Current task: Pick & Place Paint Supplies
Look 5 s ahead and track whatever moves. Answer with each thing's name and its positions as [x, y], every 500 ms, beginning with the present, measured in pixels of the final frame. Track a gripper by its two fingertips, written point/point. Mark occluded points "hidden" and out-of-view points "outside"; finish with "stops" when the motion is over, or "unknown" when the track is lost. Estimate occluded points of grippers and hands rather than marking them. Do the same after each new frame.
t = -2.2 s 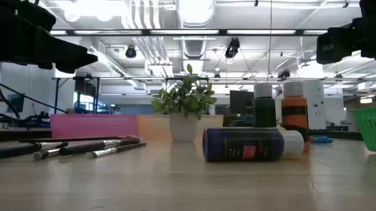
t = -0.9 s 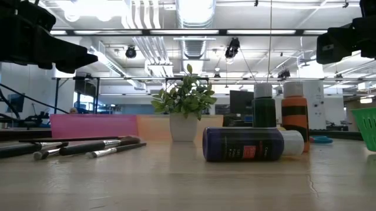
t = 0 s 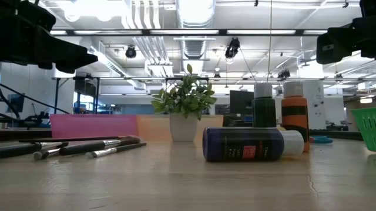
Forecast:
robot's left gripper: [97, 57]/[86, 50] [97, 57]/[86, 50] [97, 57]/[86, 50] [97, 57]/[86, 50] [97, 57]/[86, 50] [96, 30]/[85, 18] [95, 30]/[81, 16] outside outside outside outside
robot's right gripper: [353, 24]/[329, 33] [353, 24]/[329, 33] [353, 24]/[329, 33] [353, 21]/[329, 30] [352, 16]/[329, 32] outside outside outside outside [301, 12]/[286, 27] [298, 45]/[286, 55]

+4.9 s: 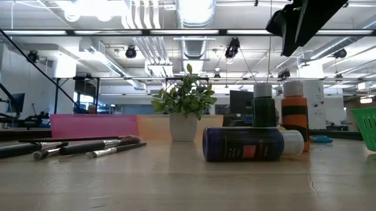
orange paint bottle: [295, 117] [295, 117] [295, 117] [295, 117] [295, 117] [308, 111] hidden hidden hidden hidden hidden
robot's right gripper: [298, 46]/[286, 56] [303, 64]/[293, 72] [299, 74]/[288, 80] [297, 86]/[286, 89] [299, 90]/[287, 93] [299, 92]/[292, 94] [356, 23]/[346, 33] outside outside outside outside

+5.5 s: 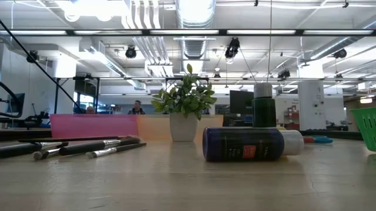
dark green paint bottle: [264, 117] [264, 117] [264, 117] [264, 117] [265, 117] [268, 115] [277, 93] [340, 56] hidden hidden hidden
robot's right gripper: outside [284, 36]/[273, 46] [264, 67]/[253, 75] [265, 85]/[251, 90] [264, 91]/[253, 95] [261, 91]/[256, 93] [274, 65]/[269, 69] [337, 27]/[329, 34] outside outside outside

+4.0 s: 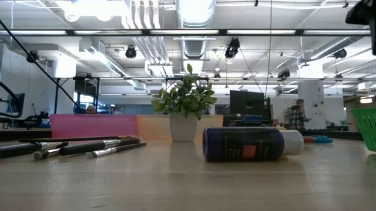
robot's right gripper: outside outside outside outside outside outside [363, 42]/[313, 56] [308, 119]/[279, 115] [309, 132]/[279, 127] [294, 140]/[270, 134] [292, 140]/[269, 135]

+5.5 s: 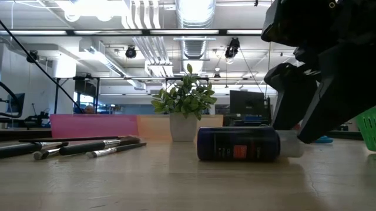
purple paint bottle: [250, 144] [250, 144] [243, 132] [231, 112] [186, 48] hidden hidden hidden hidden hidden hidden
robot's right gripper: [298, 140]/[273, 137] [302, 165]/[274, 155] [295, 158]/[270, 150] [283, 150]/[272, 147] [204, 41]/[199, 43] [175, 6]/[174, 8] outside outside outside outside outside

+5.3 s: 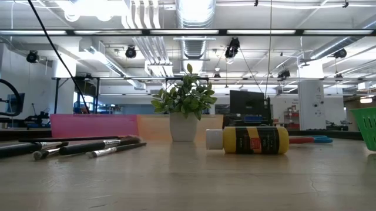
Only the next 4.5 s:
purple paint bottle: hidden hidden [210, 6] [284, 23] hidden hidden hidden hidden hidden hidden
robot's right gripper: outside outside outside outside/[285, 5] [339, 7]/[328, 16] outside/[364, 42] outside outside outside outside

